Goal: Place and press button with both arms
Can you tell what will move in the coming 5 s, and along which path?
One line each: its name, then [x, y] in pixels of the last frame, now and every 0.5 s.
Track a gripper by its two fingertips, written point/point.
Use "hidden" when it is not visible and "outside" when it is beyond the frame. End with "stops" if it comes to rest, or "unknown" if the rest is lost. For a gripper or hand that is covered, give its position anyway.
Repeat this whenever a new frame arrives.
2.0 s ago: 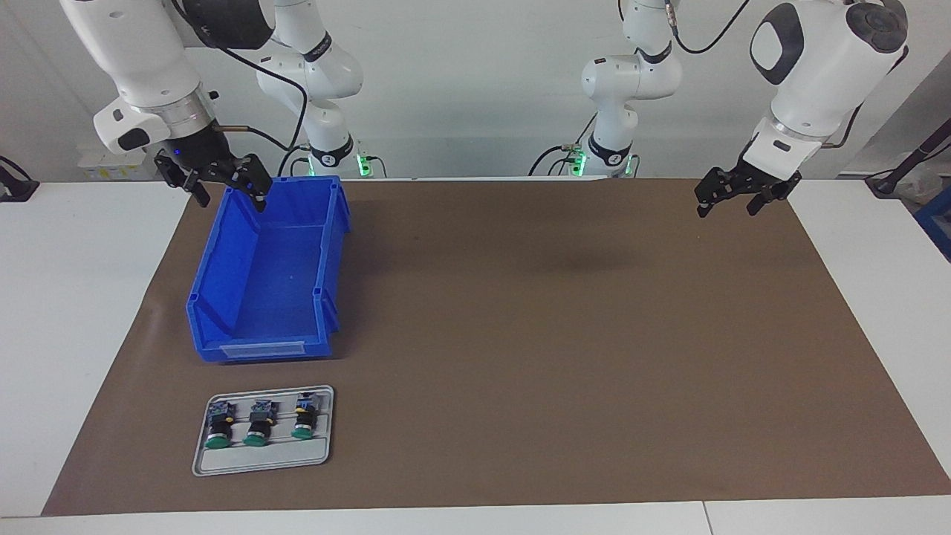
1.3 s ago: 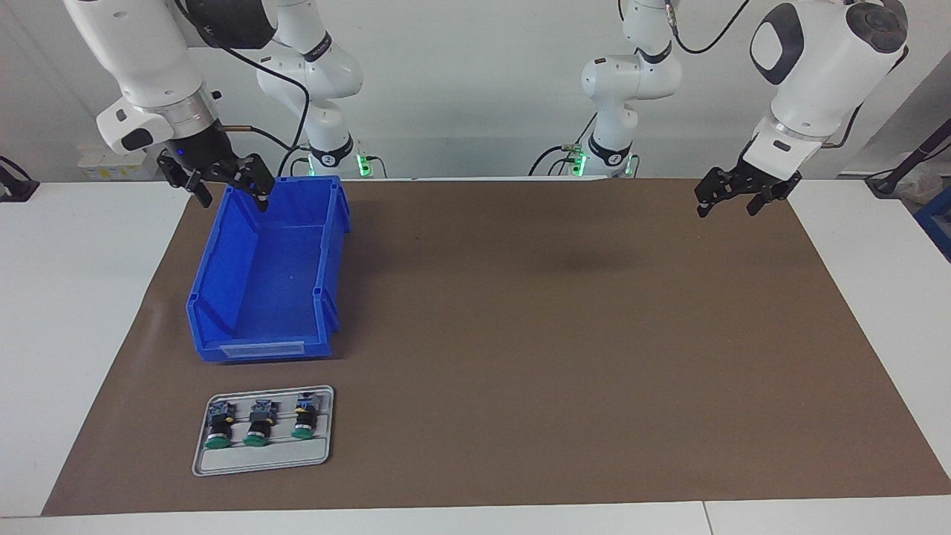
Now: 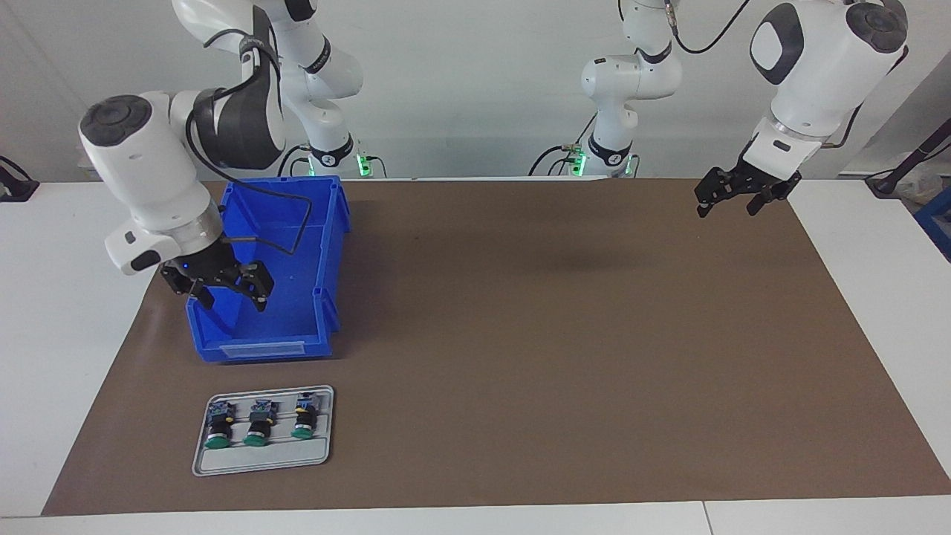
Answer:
green push button: [260, 424] [260, 424] [260, 424] [260, 424] [259, 424] [257, 424] [252, 424] [253, 413] [308, 383] [416, 345] [496, 307]
robot's left gripper: [704, 213]/[751, 210] [704, 213]/[751, 210] [704, 213]/[751, 210] [704, 213]/[751, 210] [704, 213]/[751, 210] [702, 213]/[749, 210] [702, 216]/[749, 214] [699, 219]/[747, 219] [692, 220]/[737, 223] [691, 223]/[737, 229] [691, 237]/[737, 247]
robot's right gripper: [212, 305]/[260, 307] [220, 379]/[269, 380] [237, 417]/[282, 417] [225, 420]/[270, 418] [232, 423]/[276, 420] [240, 423]/[277, 420] [249, 424]/[269, 423] [240, 415]/[261, 416] [305, 374]/[321, 384] [419, 338]/[429, 352] [493, 305]/[501, 318]

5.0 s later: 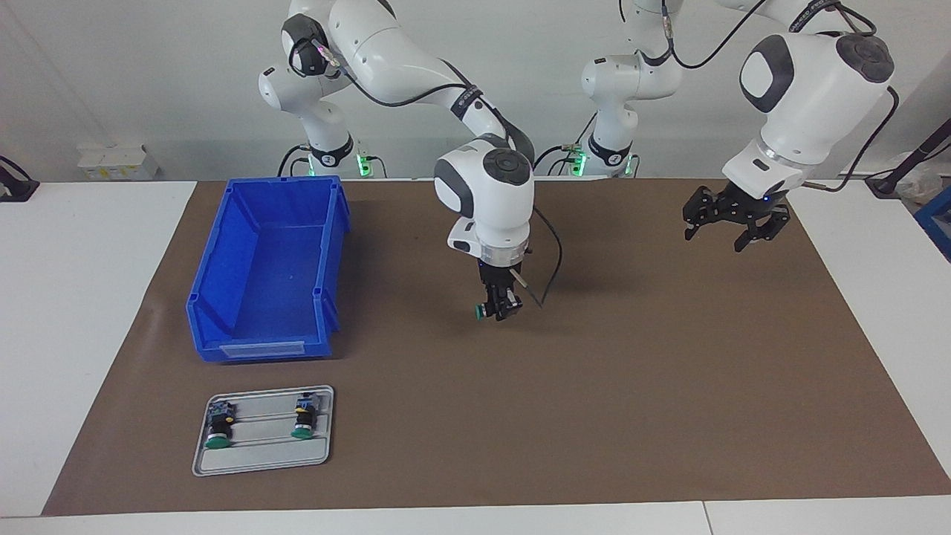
green push button: [495, 308] [513, 305] [521, 295] stops
robot's left gripper: [691, 236]/[737, 246] [683, 252]/[727, 270] [644, 265]/[683, 289] [628, 276]/[664, 305] [603, 274]/[636, 303] [569, 280]/[595, 310] [521, 283]/[537, 313] [507, 287]/[520, 316] [506, 286]/[517, 315] [500, 285]/[510, 313] [500, 287]/[509, 313]
robot's right gripper: [491, 305]/[499, 319] [513, 303]/[519, 317] [519, 292]/[525, 305] [516, 290]/[524, 307] [509, 282]/[521, 312] [463, 276]/[476, 306] [400, 284]/[411, 316] [329, 283]/[341, 317] [259, 262]/[286, 289] [220, 236]/[264, 251] [201, 208]/[256, 213]

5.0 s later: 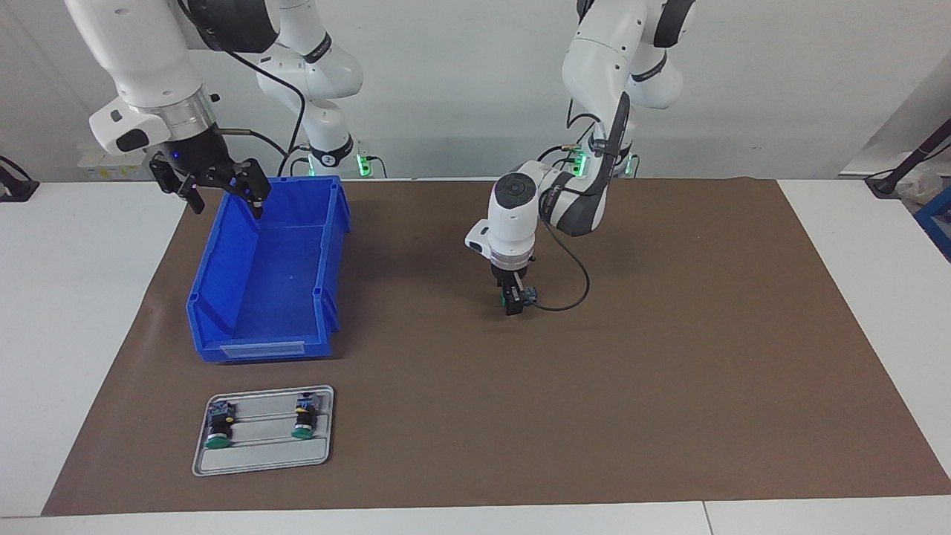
green push button: [519, 297] [522, 298] [527, 301] [583, 313] [614, 322] [624, 328] [605, 318] [576, 318] [556, 315] [530, 309] [507, 300]
robot's left gripper: [500, 287]/[509, 313] [507, 297]/[511, 309] [513, 300]/[517, 311] [568, 319]/[578, 330] [610, 325]/[621, 337] [616, 334]/[628, 346] [595, 322]/[606, 333] [564, 321]/[575, 332] [554, 321]/[566, 331] [518, 310]/[528, 321] [495, 298]/[504, 309]

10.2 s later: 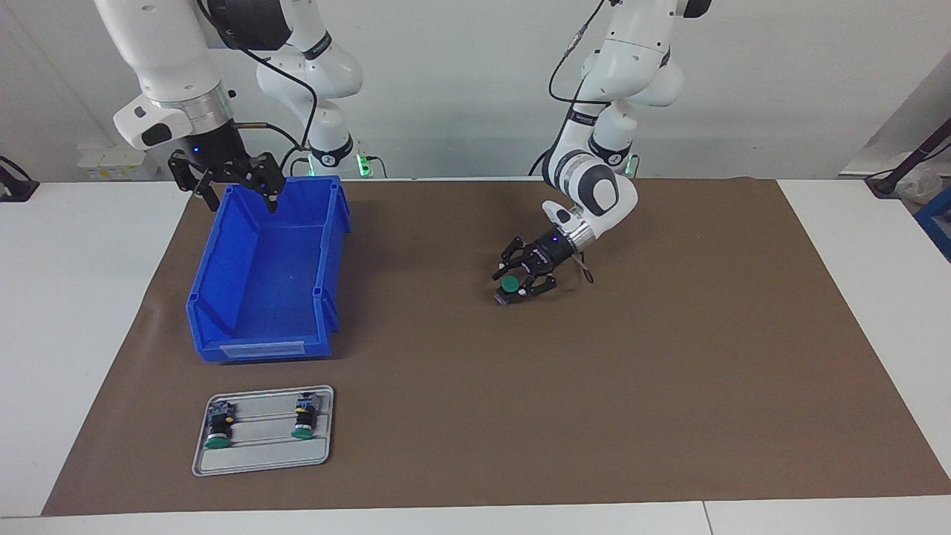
robot's left gripper: [494, 281]/[509, 299] [493, 277]/[511, 300] [489, 273]/[510, 299] [485, 269]/[506, 297] [491, 274]/[515, 302] [498, 271]/[524, 296] [503, 271]/[531, 295] [533, 285]/[564, 306] [606, 316]/[644, 333] [725, 327]/[767, 341] [817, 312]/[848, 333]

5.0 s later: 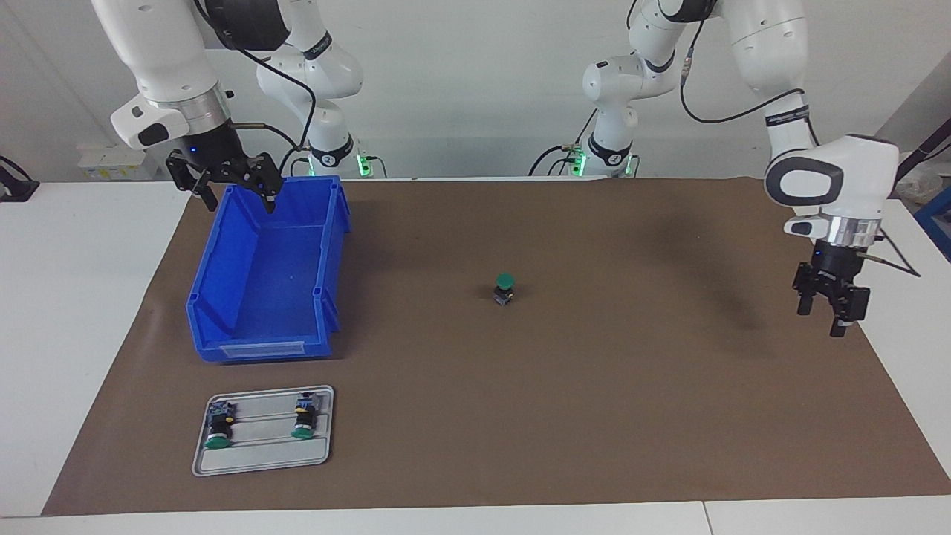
robot's left gripper: [810, 314]/[842, 334] [904, 285]/[924, 311] [918, 273]/[923, 305] [833, 263]/[853, 300] [701, 259]/[741, 291] [612, 244]/[660, 260] [575, 239]/[604, 242] [566, 228]/[566, 228] [540, 247]/[541, 247] [524, 266]/[525, 266] [512, 280]/[513, 280]

